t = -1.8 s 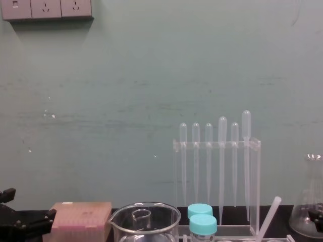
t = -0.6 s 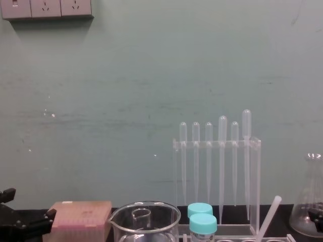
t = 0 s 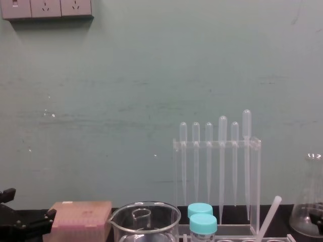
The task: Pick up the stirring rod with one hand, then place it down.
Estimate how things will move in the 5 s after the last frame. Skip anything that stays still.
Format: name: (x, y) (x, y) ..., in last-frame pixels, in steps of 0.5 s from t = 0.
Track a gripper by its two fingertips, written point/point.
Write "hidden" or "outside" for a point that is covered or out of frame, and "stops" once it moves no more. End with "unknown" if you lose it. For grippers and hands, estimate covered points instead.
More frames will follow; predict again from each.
white stirring rod: (268, 220) (268, 220) (268, 220) (268, 220) (268, 220) (270, 219) (272, 217) (275, 216) (273, 209) (274, 188) (288, 133)
right gripper: (311, 217)/(322, 237) (320, 233)/(322, 241) (303, 209)/(284, 240) (264, 201)/(244, 235) (262, 205)/(242, 238) (260, 208)/(246, 233) (259, 212)/(250, 227) (257, 216)/(254, 222) (259, 199)/(256, 206) (264, 165)/(262, 171) (280, 109)/(279, 113)

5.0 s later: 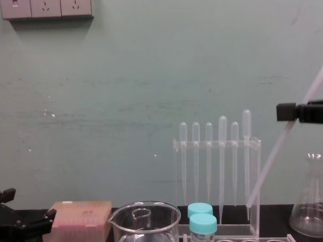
white stirring rod: (288, 133) (292, 139) (295, 144) (296, 146) (295, 147) (293, 147) (292, 150) (288, 153) (283, 163) (275, 173) (264, 178)
right gripper: (280, 109)/(279, 113) (283, 112)/(282, 117) (285, 115)/(284, 120) (285, 117)/(284, 123) (284, 119)/(283, 125) (280, 120)/(279, 126) (279, 125)/(278, 130) (275, 128)/(274, 134) (270, 138)/(269, 143) (262, 147)/(261, 153) (252, 154)/(251, 159)

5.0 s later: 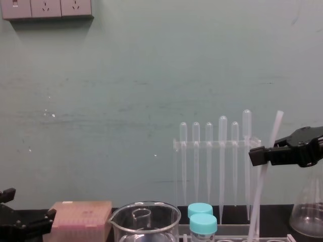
white stirring rod: (264, 178) (263, 184) (262, 190) (262, 196) (261, 199) (260, 201) (256, 205) (248, 209) (239, 213) (232, 216) (232, 216)
right gripper: (252, 154)/(251, 159) (250, 168)/(249, 173) (248, 181)/(247, 186) (247, 192)/(246, 198) (246, 196)/(245, 205) (245, 195)/(243, 209) (250, 192)/(245, 211) (276, 190)/(273, 208) (301, 187)/(300, 204) outside outside

